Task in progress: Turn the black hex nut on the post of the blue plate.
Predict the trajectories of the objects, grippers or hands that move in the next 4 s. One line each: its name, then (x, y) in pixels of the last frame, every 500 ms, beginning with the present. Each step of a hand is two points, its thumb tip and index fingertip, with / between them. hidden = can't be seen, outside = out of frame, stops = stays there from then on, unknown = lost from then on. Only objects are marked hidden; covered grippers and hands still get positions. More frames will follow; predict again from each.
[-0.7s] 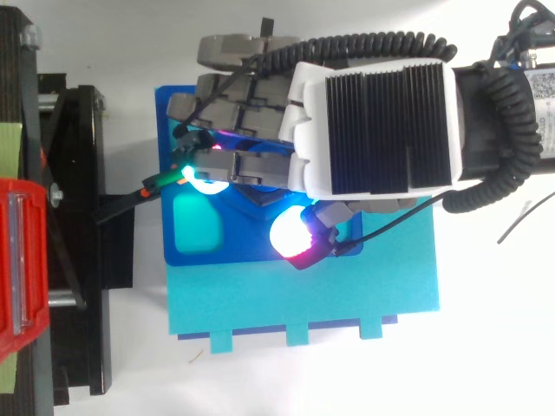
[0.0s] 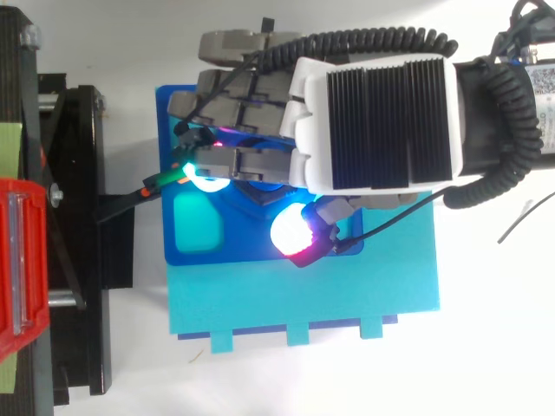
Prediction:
five-fingered robot hand: (286, 231)/(206, 179) (286, 229)/(206, 178) (284, 229)/(206, 179) (277, 244)/(189, 193) (322, 267)/(216, 205) (418, 263)/(307, 189) (513, 258)/(399, 172) (515, 267)/(389, 179) (535, 276)/(390, 192)

